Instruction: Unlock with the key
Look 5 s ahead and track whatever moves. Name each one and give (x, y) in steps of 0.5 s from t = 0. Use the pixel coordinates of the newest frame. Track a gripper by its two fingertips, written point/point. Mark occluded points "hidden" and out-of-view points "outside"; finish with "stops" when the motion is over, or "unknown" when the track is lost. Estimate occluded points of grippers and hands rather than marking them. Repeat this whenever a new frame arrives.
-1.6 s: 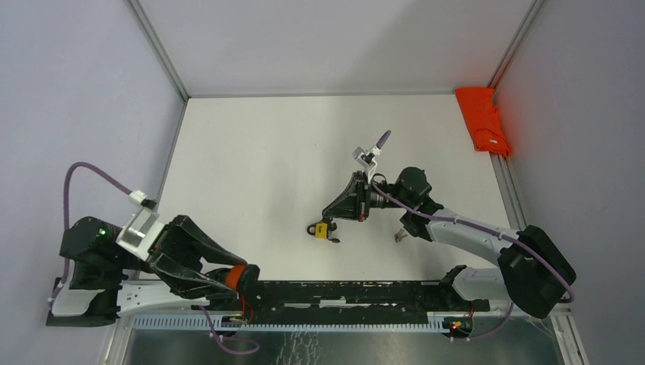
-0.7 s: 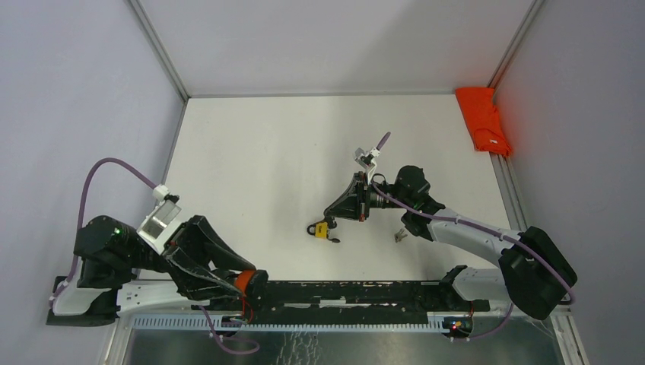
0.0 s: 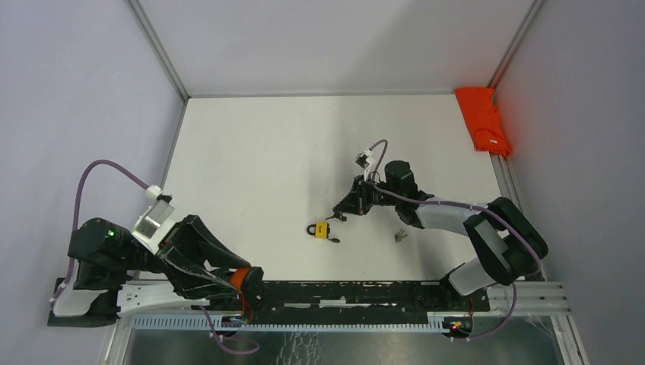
robot's left gripper: (252, 267)/(243, 285) (230, 267)/(219, 286) (240, 266)/(231, 285) (240, 264)/(231, 283) (240, 262)/(232, 282) (239, 260)/(232, 279) (234, 260)/(226, 279) (231, 261)/(223, 280) (235, 260)/(228, 279) (231, 259)/(223, 279) (229, 260)/(221, 279)
robot's right gripper: (334, 209)/(334, 209) (336, 200)/(336, 200) (337, 197)/(339, 196) (330, 174)/(335, 168) (303, 189)/(306, 175) (267, 222)/(267, 205) (246, 251)/(246, 231) (246, 268)/(246, 247) (249, 273)/(250, 252) (238, 275)/(239, 254) (235, 270)/(236, 249)

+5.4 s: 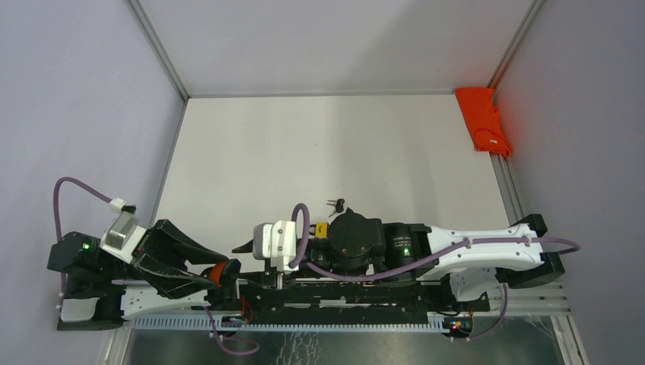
black-headed key bunch: (336, 207) (336, 207) (336, 207) hidden hidden (336, 207) hidden (336, 207) (336, 207) (330, 196) (312, 165)
robot's left gripper: (229, 260)/(221, 279) (227, 260)/(219, 280) (227, 261)/(219, 280) (230, 251)/(225, 269) (232, 250)/(228, 267) (228, 257)/(222, 277) (234, 267)/(225, 287) (234, 264)/(226, 284) (222, 262)/(213, 282) (220, 260)/(212, 280) (216, 260)/(208, 279)
robot's right gripper: (230, 272)/(231, 251) (230, 271)/(231, 250) (229, 268)/(231, 248) (235, 247)/(239, 230) (241, 245)/(245, 228) (277, 208)/(286, 193) (312, 185)/(322, 175) (338, 186)/(346, 181) (336, 204)/(342, 199) (338, 205)/(341, 203) (342, 203)/(344, 202)

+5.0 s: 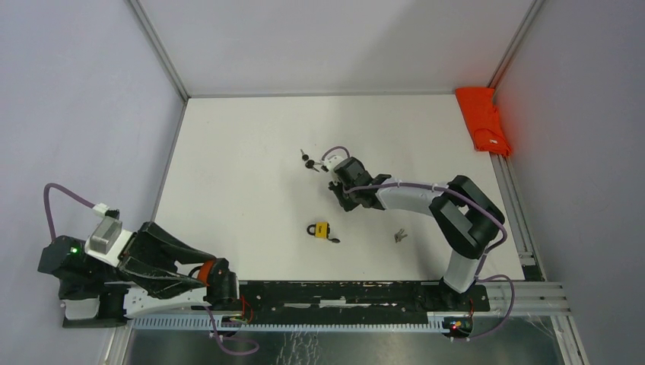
black-headed key bunch: (310, 162) (308, 161) (305, 159) (317, 171) (344, 197) (354, 206) (356, 208) (357, 210) (357, 210) (359, 210) (361, 214)
robot's left gripper: (216, 259)/(208, 279) (227, 256)/(221, 275) (221, 252)/(216, 271) (222, 250)/(217, 268) (242, 251)/(238, 270) (246, 252)/(242, 271) stops
robot's right gripper: (342, 202)/(344, 201) (300, 148)/(307, 142) (310, 168)/(315, 163) (320, 175)/(320, 175) (359, 209)/(359, 209) (353, 207)/(360, 200) (350, 207)/(353, 203) (351, 209)/(356, 204) (356, 208)/(357, 207) (357, 204)/(357, 204) (361, 209)/(361, 209)

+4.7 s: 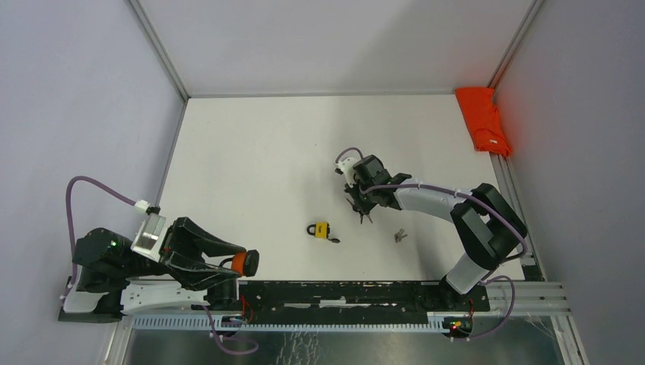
black-headed key bunch: (360, 211) (363, 217) (353, 226) (344, 235) (343, 238) (342, 241) (346, 244) (349, 241) (352, 245) stops
robot's right gripper: (358, 205)/(358, 205) (358, 213)/(358, 213) (351, 225)/(351, 225) (345, 233)/(345, 233) (343, 239)/(344, 237) (341, 241)/(342, 241) (347, 242)/(347, 242) (355, 238)/(355, 237) (352, 248)/(355, 243) (351, 249)/(351, 247) (350, 242)/(350, 242)

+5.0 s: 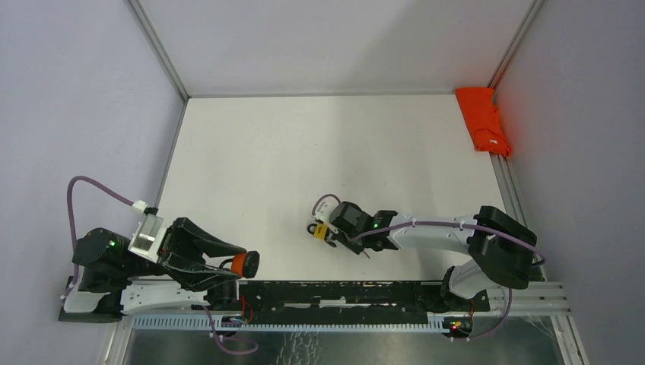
black-headed key bunch: (356, 246) (366, 236) (364, 234) (362, 232) (366, 229) stops
robot's right gripper: (351, 241)/(351, 241) (369, 222)/(369, 222) (366, 218)/(366, 218) (363, 221)/(364, 220) (367, 218)/(367, 218) (361, 222)/(371, 212) (365, 220)/(371, 215) (366, 219)/(369, 216) (358, 220)/(362, 217) (367, 227)/(377, 218) (372, 227)/(376, 224)

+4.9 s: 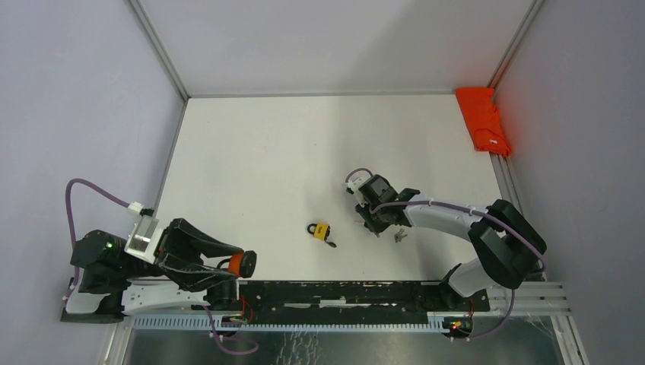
black-headed key bunch: (370, 226) (367, 226) (359, 237) (364, 239) (360, 242) (360, 232) (363, 220) (366, 220) stops
robot's left gripper: (244, 252)/(240, 271) (244, 252)/(240, 271) (241, 252)/(237, 271) (239, 252)/(235, 271) (239, 251)/(235, 270) (240, 251)/(236, 269) (238, 249)/(234, 268) (235, 247)/(232, 266) stops
robot's right gripper: (372, 228)/(376, 225) (369, 228)/(372, 225) (361, 237)/(363, 235) (366, 239)/(370, 235) (362, 243)/(368, 234) (363, 230)/(363, 230) (372, 217)/(372, 217) (370, 224)/(377, 219) (360, 213)/(372, 203) (368, 224)/(378, 211) (359, 217)/(369, 204)

